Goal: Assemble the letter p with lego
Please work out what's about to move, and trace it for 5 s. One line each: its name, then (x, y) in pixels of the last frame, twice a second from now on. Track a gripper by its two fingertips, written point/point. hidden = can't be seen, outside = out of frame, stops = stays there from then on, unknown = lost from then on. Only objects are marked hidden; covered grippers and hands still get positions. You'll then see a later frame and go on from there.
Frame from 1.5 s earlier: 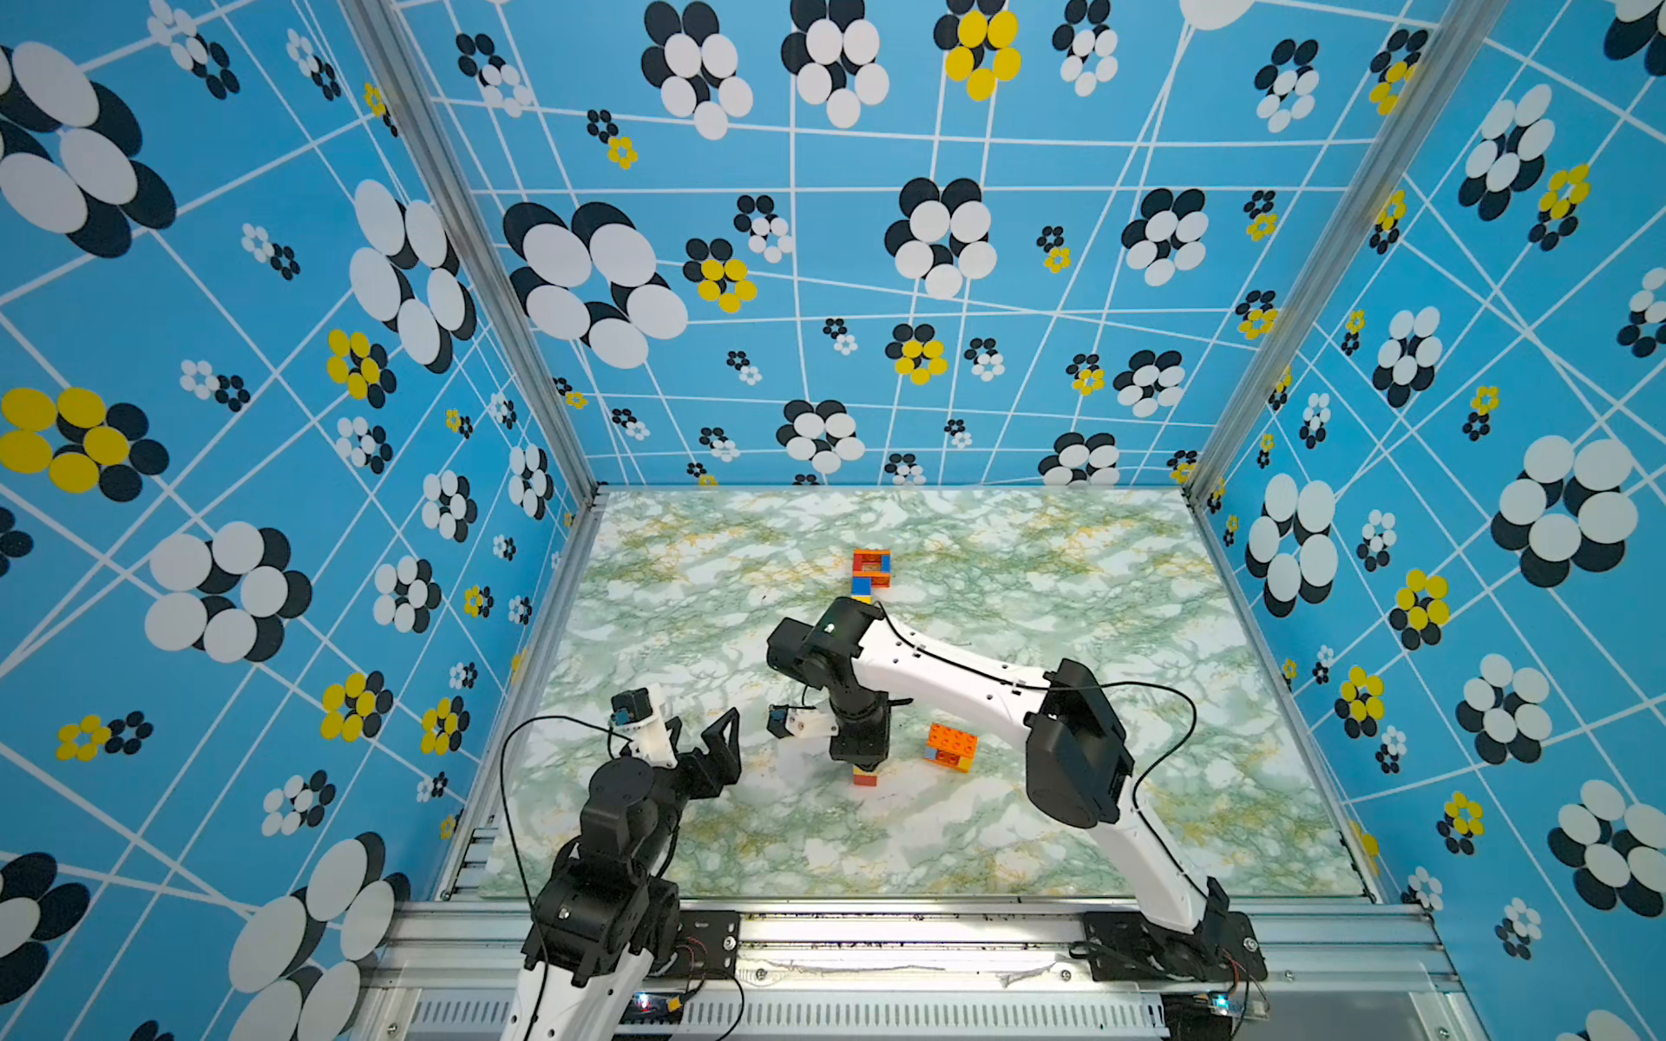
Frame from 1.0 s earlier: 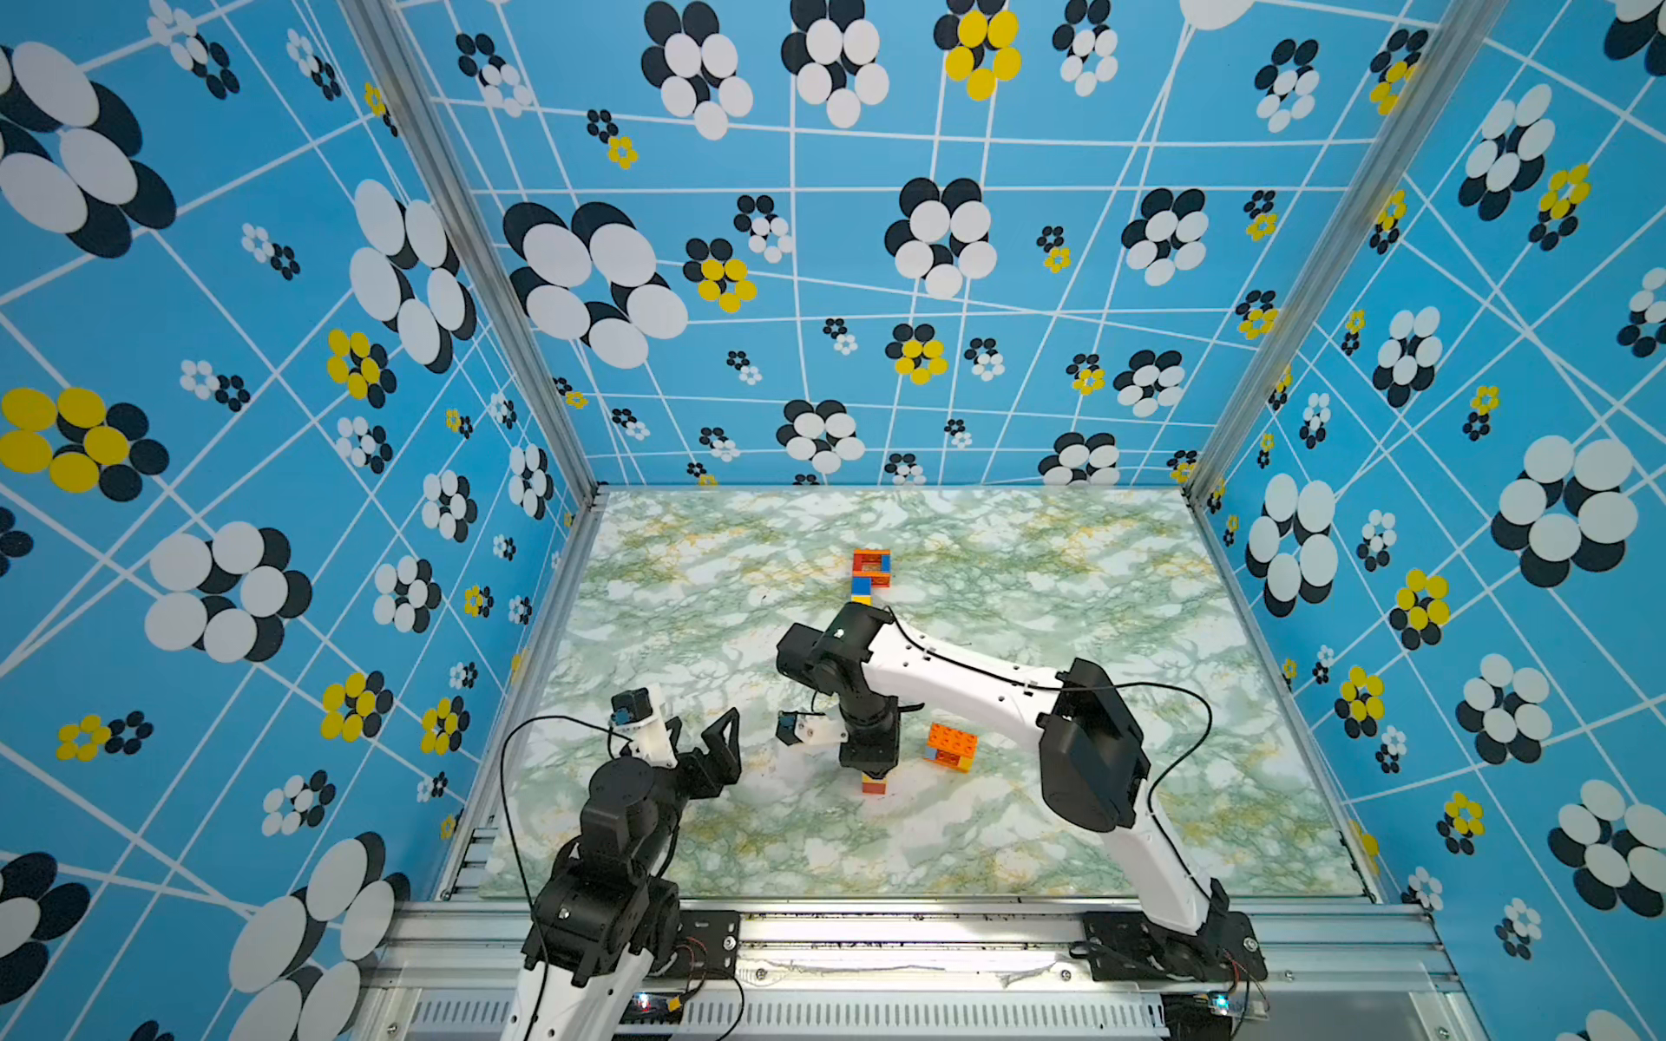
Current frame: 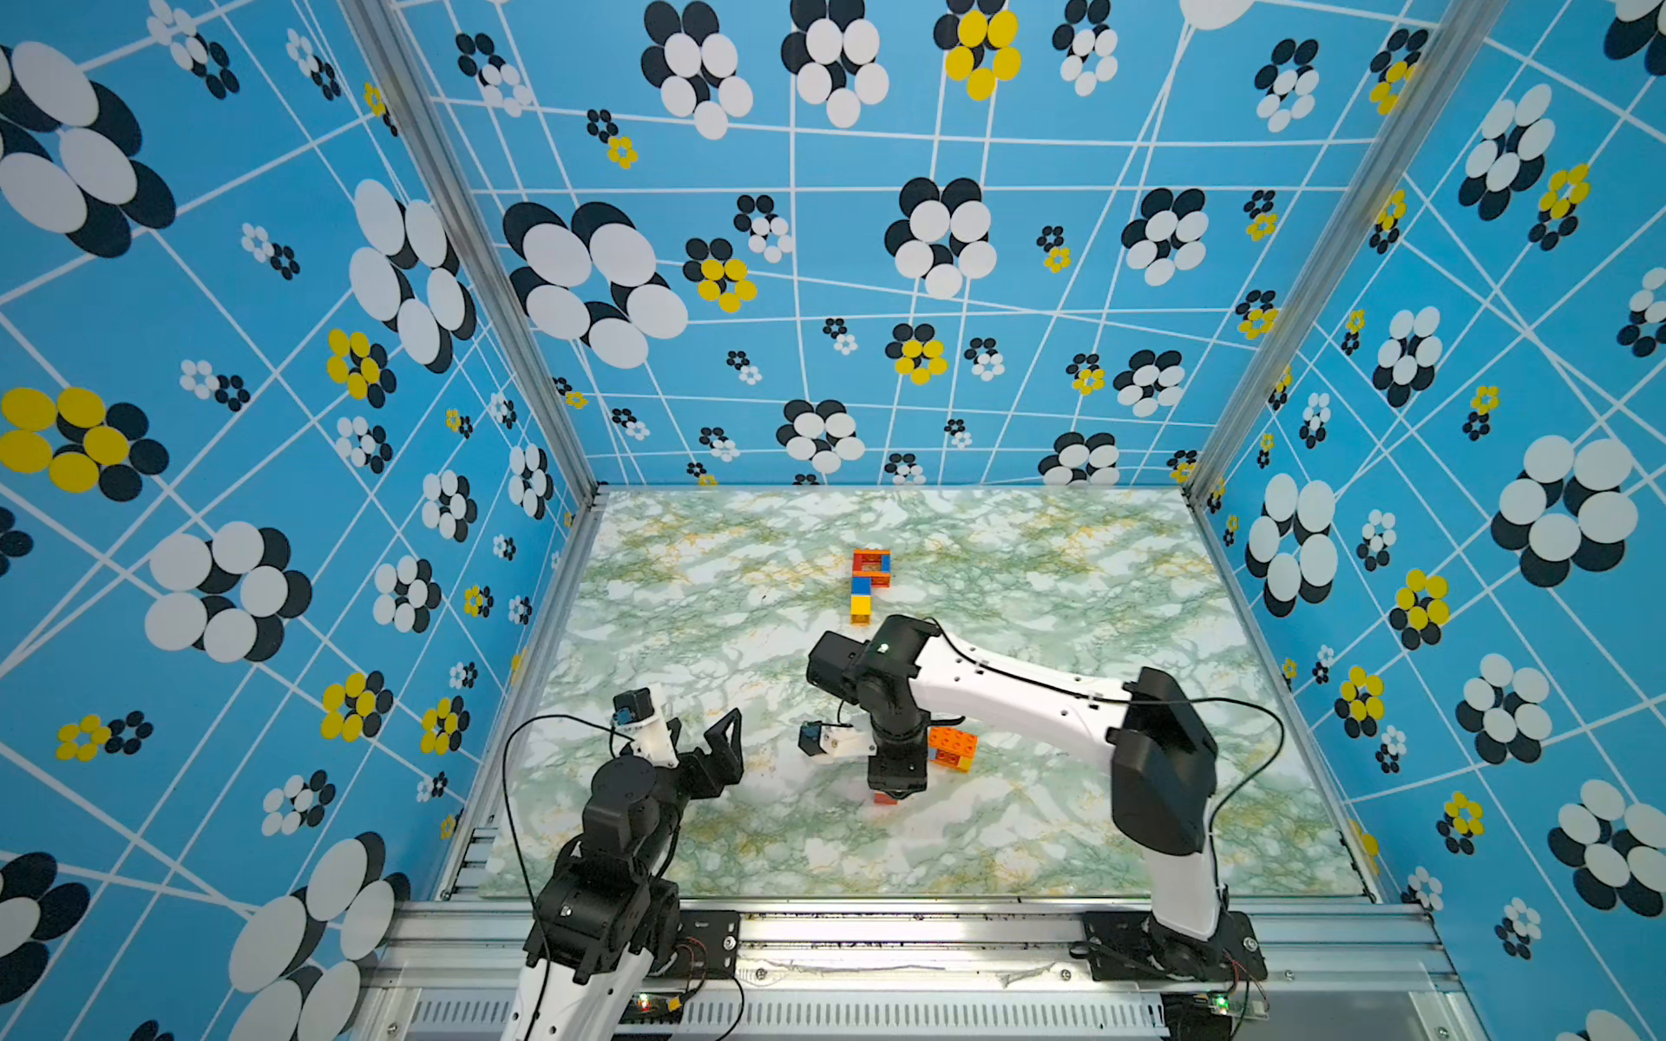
orange square lego assembly: (953, 747) (953, 747) (953, 747) (953, 747) (953, 747) (937, 748) (921, 749) (908, 750) (905, 756) stops
robot's right gripper: (899, 796)/(899, 755) (953, 778)/(958, 740) (947, 756)/(955, 720) (948, 761)/(955, 732) (948, 754)/(953, 734) (934, 742)/(937, 721) (920, 756)/(921, 732) (909, 761)/(910, 738) stops

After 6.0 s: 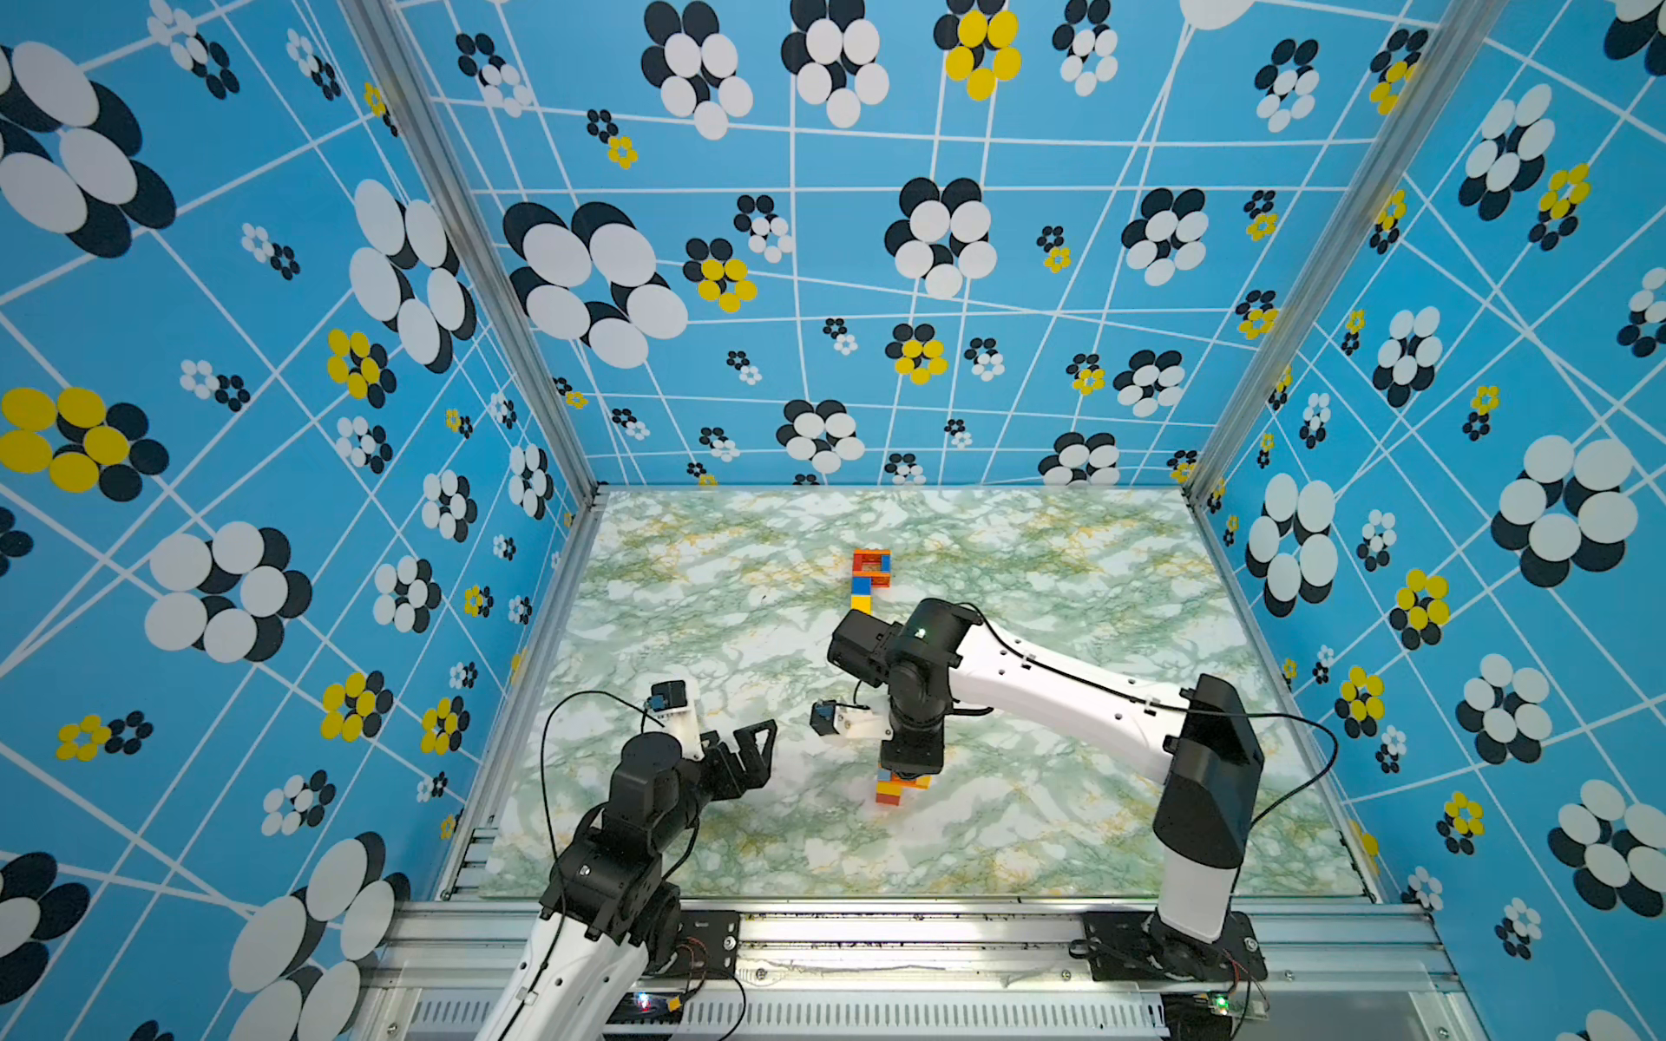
robot's left gripper: (719, 735)/(774, 725) (752, 751)/(807, 747) (788, 744)/(841, 752) (841, 747)/(882, 759) (857, 741)/(891, 752) stops

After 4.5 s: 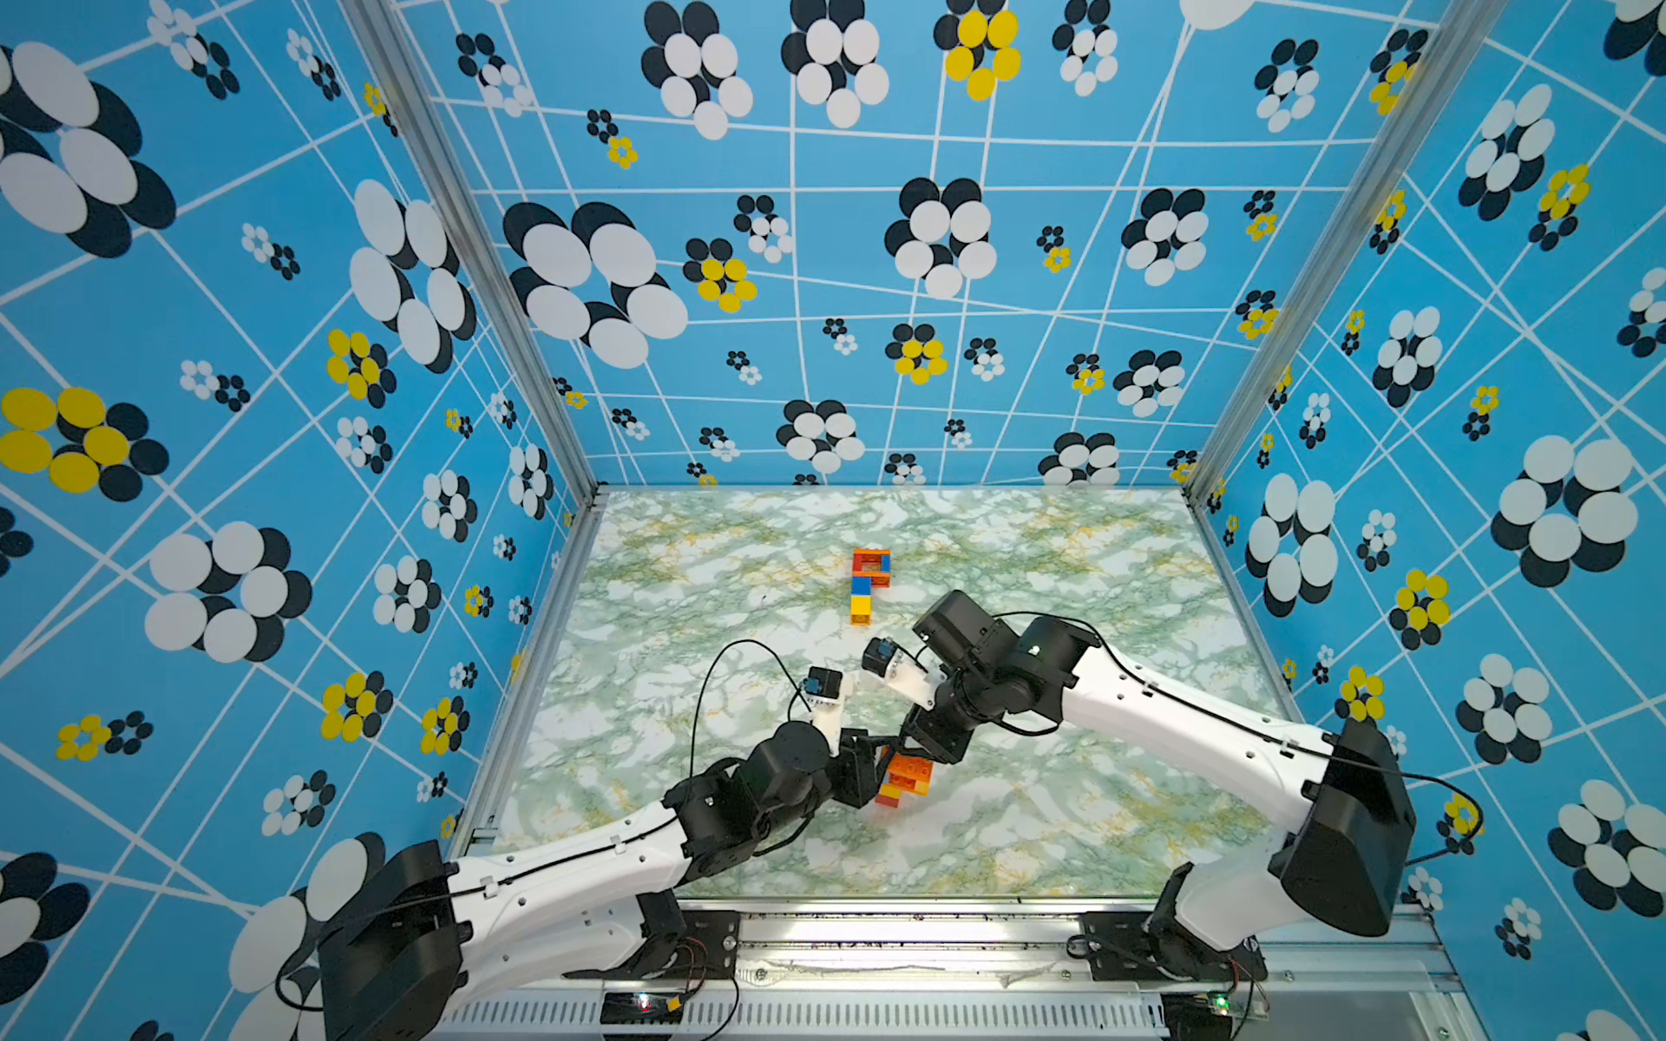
orange square lego assembly: (908, 773) (908, 778) (908, 778) (908, 777) (907, 776) (907, 772) (910, 760) (913, 749) (922, 737) stops
robot's left gripper: (868, 736)/(897, 744) (869, 738)/(898, 747) (871, 738)/(900, 746) (870, 737)/(900, 746) (869, 738)/(898, 746) (869, 738)/(898, 746) (862, 738)/(897, 747) (811, 696)/(857, 712) (857, 734)/(892, 778) (886, 750)/(906, 784) (892, 748)/(906, 772)
robot's right gripper: (899, 750)/(910, 727) (907, 754)/(920, 728) (910, 786)/(928, 750) (907, 780)/(923, 753) (903, 783)/(917, 761) (905, 790)/(919, 766) (908, 791)/(921, 771) (913, 767)/(927, 749) (932, 748)/(949, 737) stops

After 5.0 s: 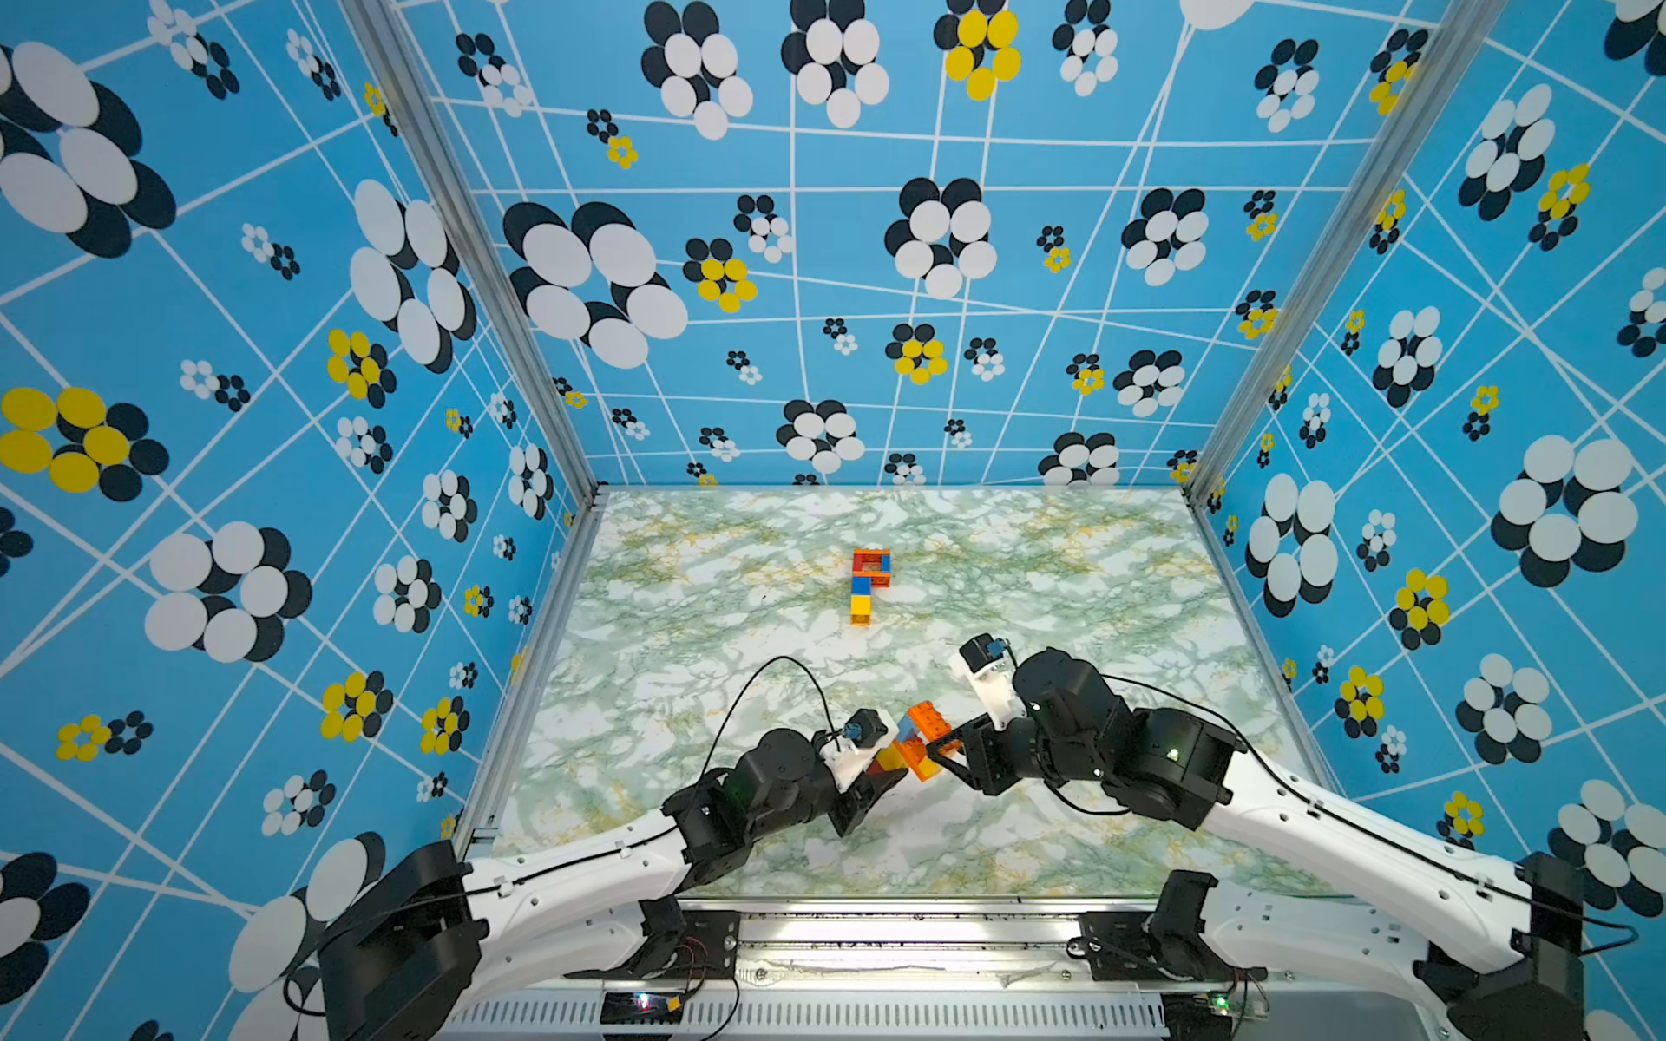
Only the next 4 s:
red and yellow lego stack: (888, 763) (894, 761) (850, 680) (797, 618) (784, 612) stops
orange square lego assembly: (924, 737) (932, 737) (881, 660) (815, 587) (797, 571) stops
robot's left gripper: (892, 748)/(906, 772) (895, 749)/(910, 771) (867, 705)/(884, 721) (769, 627)/(790, 628) (776, 602)/(796, 601) (772, 610)/(803, 609) (719, 600)/(782, 594) (629, 652)/(696, 639) (647, 639)/(710, 631)
robot's right gripper: (929, 751)/(945, 742) (929, 752)/(949, 743) (981, 713)/(1022, 695) (1046, 721)/(1094, 708) (1052, 747)/(1098, 737) (1049, 748)/(1095, 738) (1036, 732)/(1106, 720) (1065, 668)/(1140, 664) (1083, 648)/(1152, 649)

